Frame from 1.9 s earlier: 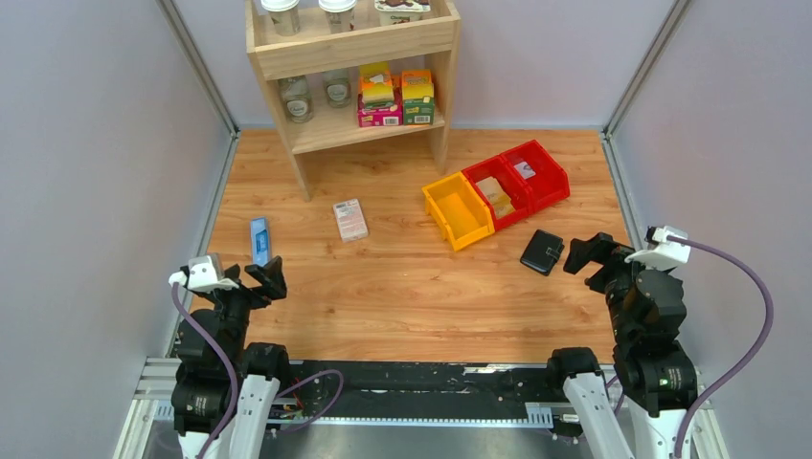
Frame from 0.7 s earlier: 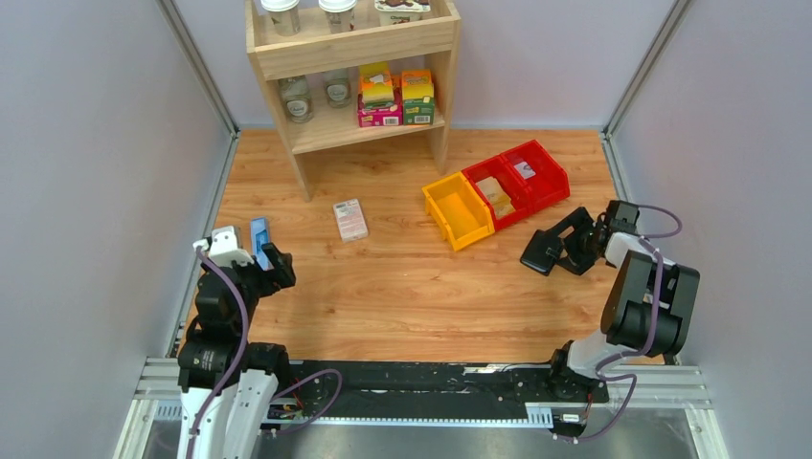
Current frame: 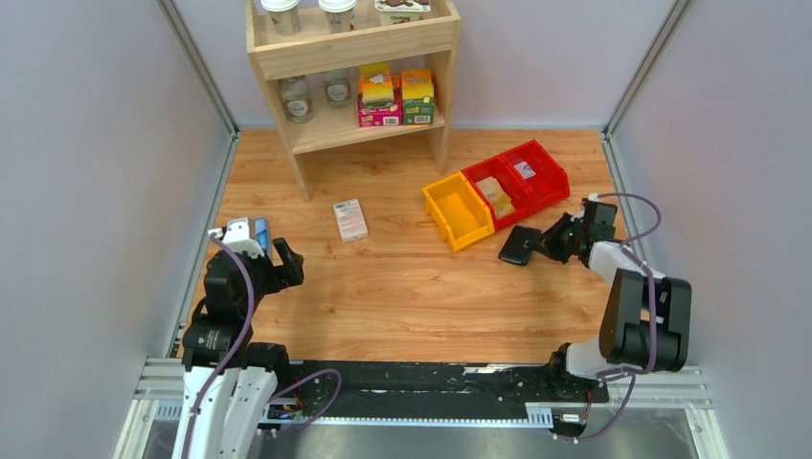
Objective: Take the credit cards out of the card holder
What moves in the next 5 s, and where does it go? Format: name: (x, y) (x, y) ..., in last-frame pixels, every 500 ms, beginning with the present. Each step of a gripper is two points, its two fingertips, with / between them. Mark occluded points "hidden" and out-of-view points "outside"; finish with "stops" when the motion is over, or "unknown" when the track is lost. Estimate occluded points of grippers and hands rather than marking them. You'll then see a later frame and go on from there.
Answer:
black card holder: (519, 245) (492, 271) (433, 296) (420, 302) (420, 302) (409, 303) (411, 299) (413, 294) (414, 292) (417, 287) (421, 282)
robot's left gripper: (264, 266)/(300, 257) (298, 268)/(328, 259) (311, 279)/(337, 268) (350, 290)/(373, 284) (394, 294)/(414, 295) (386, 294)/(407, 295) (391, 288)/(411, 289) (403, 289)/(419, 292) (406, 290)/(414, 292) (395, 285)/(395, 285) (383, 292)/(383, 292)
robot's right gripper: (530, 244)/(530, 245) (494, 265)/(495, 265) (399, 304)/(423, 287) (442, 293)/(463, 286) (427, 299)/(440, 297) (422, 297)/(422, 297) (427, 290)/(427, 290) (429, 289)/(429, 289) (428, 289)/(428, 289) (428, 288)/(428, 288) (423, 277)/(443, 277)

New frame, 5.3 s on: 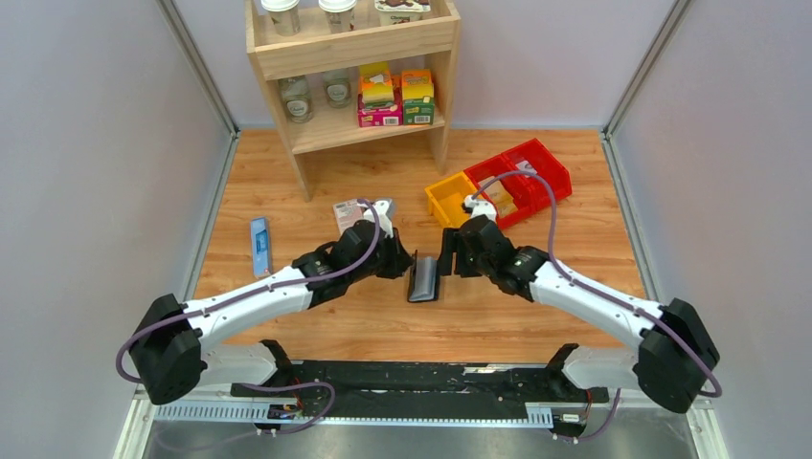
black card holder: (424, 278) (425, 280) (412, 284) (406, 285) (403, 284) (400, 284) (398, 284) stops
robot's left gripper: (413, 260)/(413, 260) (400, 266)/(400, 266) (363, 300)/(363, 300) (363, 301)/(363, 301) (365, 301)/(365, 301) (364, 301)/(364, 301) (362, 303)/(362, 303) (350, 304)/(357, 303) (348, 291)/(355, 289) (375, 279)/(378, 278) (375, 295)/(376, 295)
robot's right gripper: (440, 263)/(465, 262) (439, 267)/(464, 265) (421, 284)/(444, 282) (413, 284)/(435, 281) (403, 287)/(424, 284) (392, 285)/(414, 281) (392, 285)/(415, 280) (369, 299)/(387, 294) (366, 301)/(385, 295) (388, 273)/(409, 267) (395, 284)/(418, 278)

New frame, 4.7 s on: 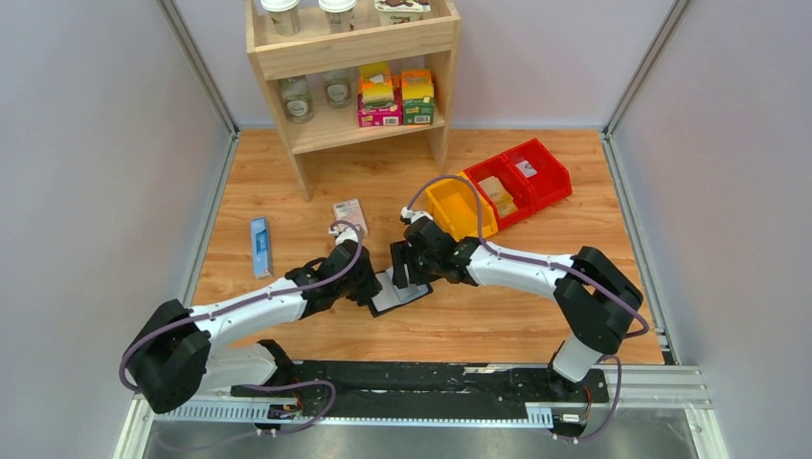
robot's left gripper: (379, 287)/(381, 286) (374, 299)/(375, 299) (375, 299)/(375, 299) (370, 303)/(371, 303) (365, 296)/(366, 296) (374, 278)/(375, 277) (381, 287)/(381, 287) (381, 296)/(382, 296) (362, 301)/(364, 300) (367, 290)/(369, 288) (391, 288)/(394, 286)
robot's right gripper: (395, 282)/(417, 276) (394, 288)/(417, 281) (383, 292)/(400, 287) (370, 302)/(385, 296) (377, 290)/(399, 281) (395, 286)/(419, 276) (393, 293)/(413, 285) (384, 299)/(402, 290) (372, 312)/(386, 307) (382, 310)/(385, 309) (413, 273)/(416, 272)

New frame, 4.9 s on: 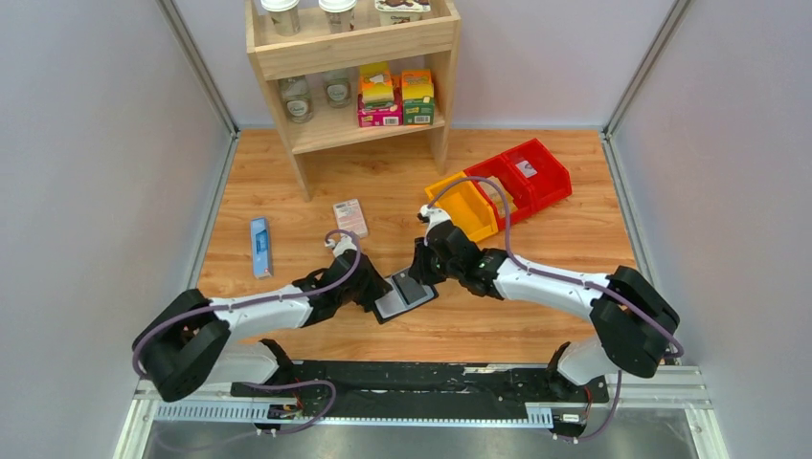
black credit card: (410, 287) (409, 286) (406, 287) (402, 289) (398, 289) (396, 287) (397, 283) (398, 278) (397, 280) stops
robot's right gripper: (411, 273)/(413, 273) (420, 286)/(426, 284) (415, 291)/(419, 290) (412, 291)/(415, 290) (409, 290)/(412, 289) (408, 290)/(411, 289) (405, 289)/(408, 289) (409, 277)/(414, 276) (405, 276)/(409, 276) stops

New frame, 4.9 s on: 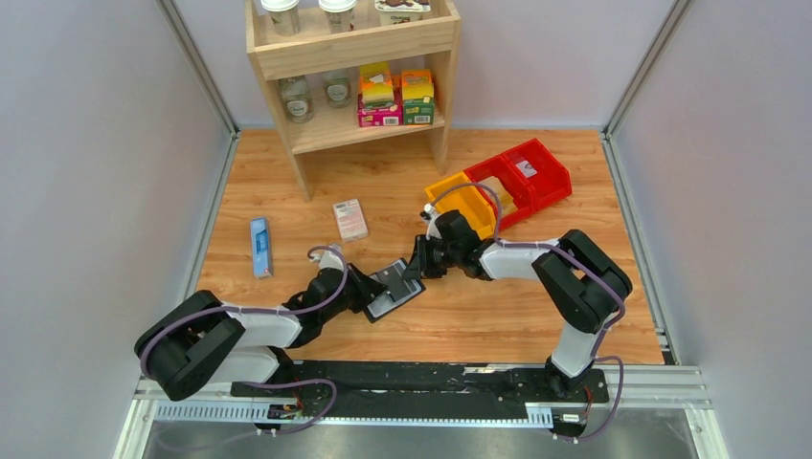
black credit card: (393, 284) (392, 284) (384, 288) (378, 290) (378, 290) (379, 290) (371, 290) (363, 286) (371, 263) (381, 244) (386, 235)
robot's left gripper: (386, 287)/(388, 286) (386, 284)/(386, 284) (376, 291)/(376, 291) (373, 293)/(373, 293) (373, 293)/(373, 293) (372, 293)/(376, 289) (371, 288)/(371, 288) (355, 288)/(355, 288) (360, 267)/(360, 267) (375, 240)/(375, 240) (377, 239)/(377, 239)
robot's right gripper: (404, 277)/(407, 277) (403, 276)/(406, 276) (403, 276)/(406, 276) (392, 274)/(397, 273) (387, 284)/(391, 283) (387, 284)/(390, 284) (387, 284)/(390, 283) (387, 281)/(393, 280) (393, 244)/(409, 246) (387, 257)/(398, 261) (387, 250)/(387, 250)

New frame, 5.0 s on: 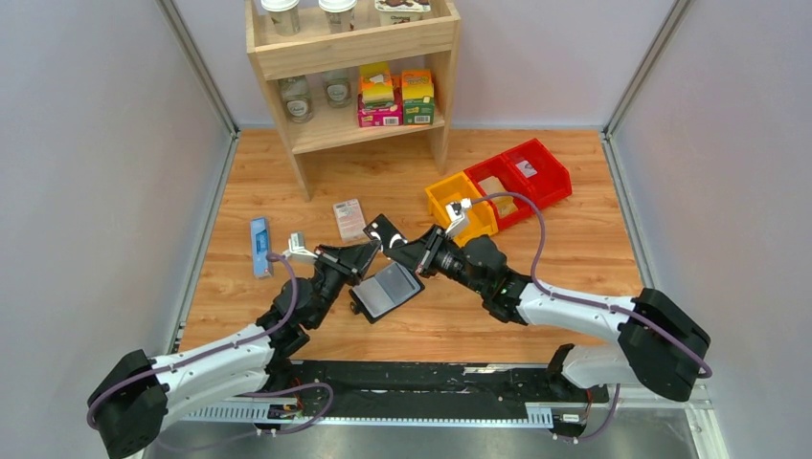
black credit card: (386, 235) (412, 240) (412, 276) (412, 285) (411, 256) (414, 238) (417, 236) (444, 220) (470, 209) (471, 215) (468, 219)
robot's left gripper: (377, 240)/(377, 240) (356, 249)/(370, 247) (386, 256)/(402, 272) (404, 279)/(404, 279) (399, 254)/(399, 254) (398, 237)/(398, 237) (403, 238)/(403, 238) (374, 237)/(387, 237) (300, 256)/(330, 255) (315, 283)/(344, 281) (332, 289)/(360, 286)
robot's right gripper: (387, 251)/(387, 251) (416, 256)/(416, 256) (424, 290)/(424, 290) (425, 297)/(425, 296) (425, 282)/(434, 269) (420, 257)/(425, 250) (420, 242)/(421, 240) (439, 228)/(439, 228) (482, 209)/(482, 209) (467, 217)/(467, 217) (457, 216)/(466, 223)

